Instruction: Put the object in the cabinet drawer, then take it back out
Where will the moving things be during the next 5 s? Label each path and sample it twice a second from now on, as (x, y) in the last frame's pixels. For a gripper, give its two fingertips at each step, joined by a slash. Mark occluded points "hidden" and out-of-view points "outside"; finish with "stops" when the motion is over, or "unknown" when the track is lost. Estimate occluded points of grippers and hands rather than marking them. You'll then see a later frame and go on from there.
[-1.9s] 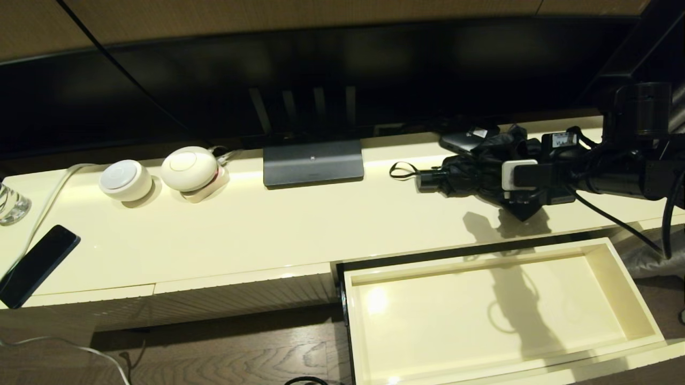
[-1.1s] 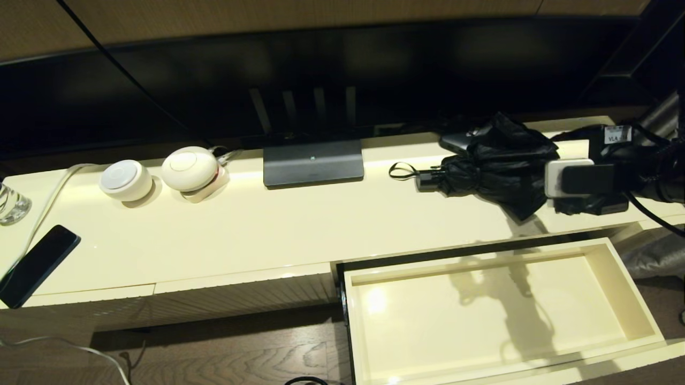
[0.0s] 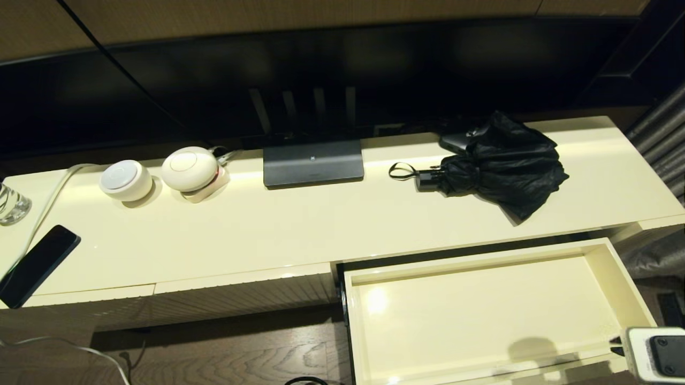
cream cabinet drawer: (505, 318) (505, 318) (505, 318) (505, 318) (505, 318) (505, 318) (504, 313) (500, 300) (494, 281) (489, 264) (484, 246)
black robot gripper: (609, 341)/(610, 350) outside outside outside outside outside outside (520, 359)/(521, 364) (509, 327)/(510, 333) (502, 303)/(502, 309) (497, 279)/(497, 285)

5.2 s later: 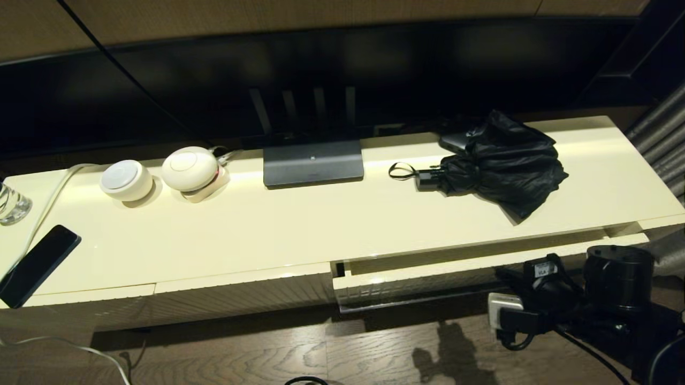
black robot gripper: (496, 268)/(496, 275) (492, 255)/(493, 262) (493, 265)/(493, 272) (529, 338)/(530, 345) (579, 378)/(580, 384) outside outside outside outside outside outside

